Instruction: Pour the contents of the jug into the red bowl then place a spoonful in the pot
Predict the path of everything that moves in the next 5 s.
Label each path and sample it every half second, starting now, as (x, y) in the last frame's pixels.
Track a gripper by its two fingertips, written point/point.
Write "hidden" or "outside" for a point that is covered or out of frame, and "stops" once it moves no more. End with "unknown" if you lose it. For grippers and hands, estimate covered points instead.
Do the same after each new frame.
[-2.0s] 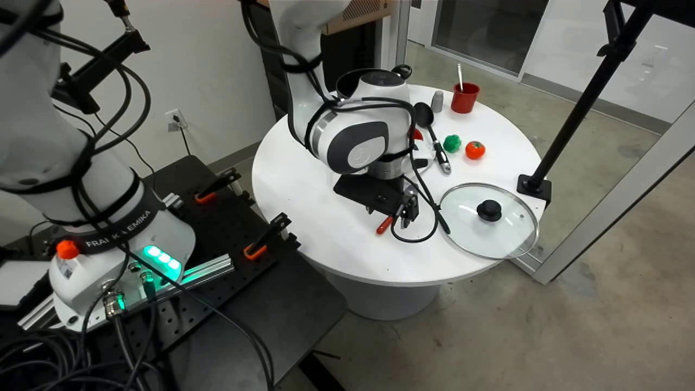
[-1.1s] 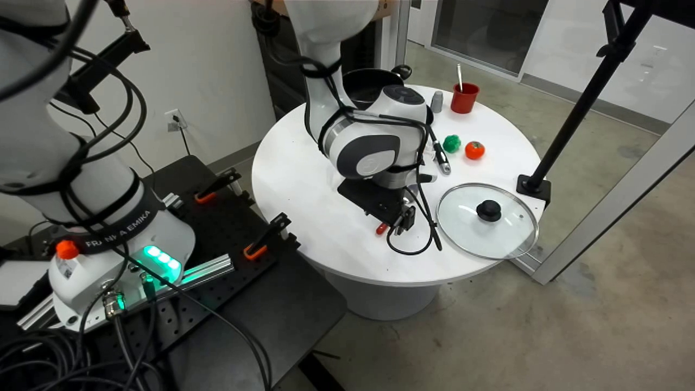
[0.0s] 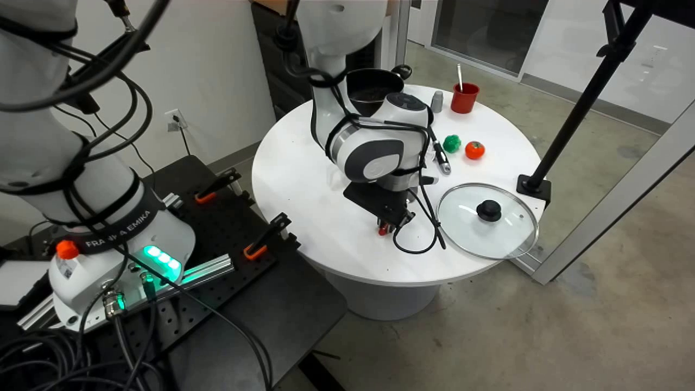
metal spoon with red handle: (401, 211) (401, 210) (408, 193) (411, 173) (404, 158) (388, 152) (384, 148) (393, 142) (400, 149) (406, 155) (408, 157)
gripper: (390, 231)/(382, 226) (389, 231)/(383, 228) (393, 213)/(387, 208) (397, 195)/(391, 191) (396, 175)/(389, 173) (383, 166)/(375, 165) (377, 159)/(370, 158) (386, 146)/(380, 145) (379, 147)/(373, 146) (388, 161)/(382, 161) (404, 162)/(399, 164)

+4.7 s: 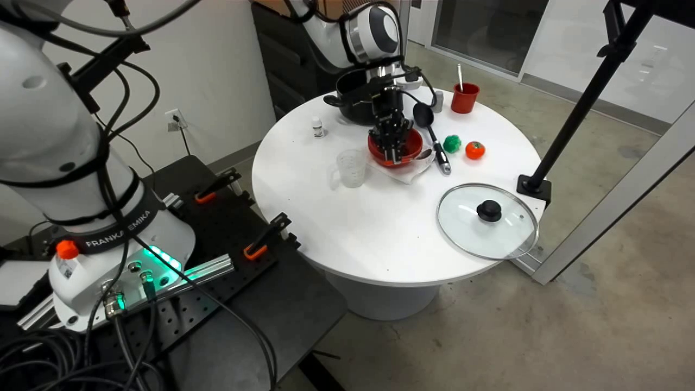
metal spoon with red handle: (409, 159) (407, 155) (406, 152) (403, 148) (397, 146) (392, 144) (386, 147) stops
gripper: (398, 164)/(393, 165) (406, 158)/(401, 160) (406, 150)/(401, 152) (388, 157)/(383, 159) (383, 157)/(378, 159) (380, 146)/(375, 148) (375, 147)/(370, 148) (375, 152)/(369, 153) (369, 148)/(363, 148) (368, 140)/(363, 141) (373, 144)/(368, 144)

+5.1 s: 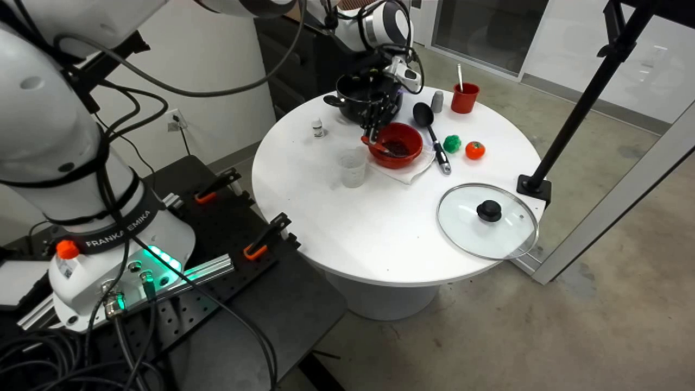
metal spoon with red handle: (383, 148) (376, 153) (378, 150) (383, 149) (386, 150) (387, 149) (384, 145) (381, 138) (377, 130) (372, 121) (370, 100)
gripper: (373, 144)/(368, 145) (364, 149)/(359, 151) (363, 147)/(359, 148) (371, 150)/(366, 150) (374, 159)/(369, 157) (376, 156)/(371, 153) (373, 152)/(368, 149) (371, 150)/(366, 148) (366, 148)/(361, 145) (360, 134)/(355, 131) (357, 110)/(352, 107)

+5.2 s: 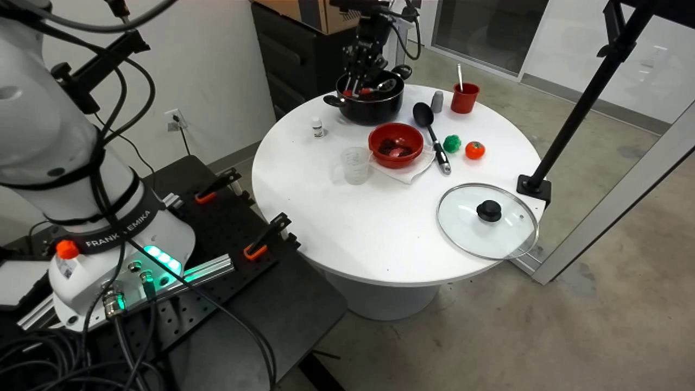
metal spoon with red handle: (369, 90) (364, 67) (362, 61) (361, 65) (359, 71) (363, 75) (366, 79) (366, 75) (365, 77) (368, 75) (372, 73)
gripper: (356, 97)/(351, 95) (349, 68)/(344, 67) (349, 67)/(344, 66) (348, 71)/(343, 70) (345, 77)/(340, 76) (351, 82)/(347, 81) (353, 84)/(349, 83) (351, 80)/(348, 79) (350, 83)/(346, 82) (356, 80)/(352, 81) (360, 77)/(357, 79)

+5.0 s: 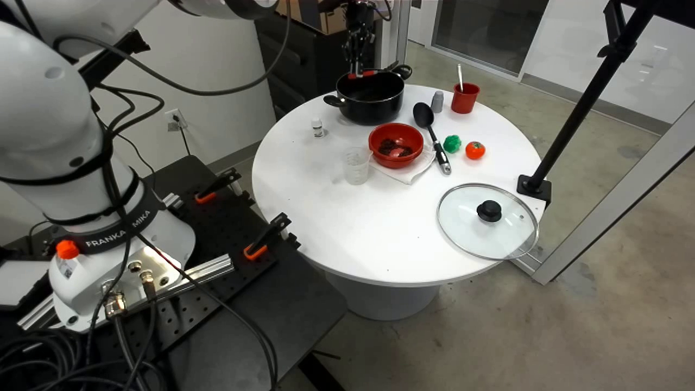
metal spoon with red handle: (372, 73) (362, 74) (351, 75) (341, 76) (340, 75) (340, 74) (341, 81) (344, 83) (345, 83) (351, 66) (352, 59)
gripper: (360, 77)/(357, 79) (350, 80)/(347, 81) (337, 79)/(334, 79) (325, 76)/(321, 76) (323, 73)/(320, 73) (323, 73)/(320, 72) (324, 80)/(321, 79) (327, 83)/(324, 82) (327, 85)/(325, 85) (339, 74)/(336, 72) (337, 66)/(334, 64)

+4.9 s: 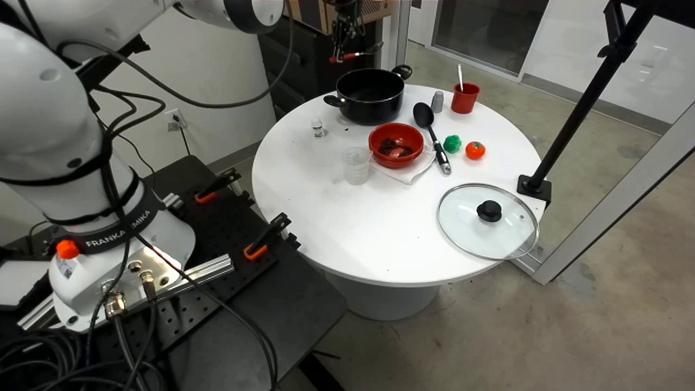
metal spoon with red handle: (356, 54) (340, 73) (327, 77) (340, 74) (352, 77) (362, 82) (364, 88) (375, 90) (382, 93) (379, 95) (378, 103)
gripper: (341, 63)/(338, 61) (326, 79)/(323, 77) (311, 76)/(307, 74) (322, 75)/(319, 72) (339, 75)/(337, 73) (343, 83)/(342, 81) (344, 89)/(343, 87) (356, 92)/(355, 89) (363, 96)/(362, 94) (358, 98)/(357, 96) (360, 107)/(359, 105)

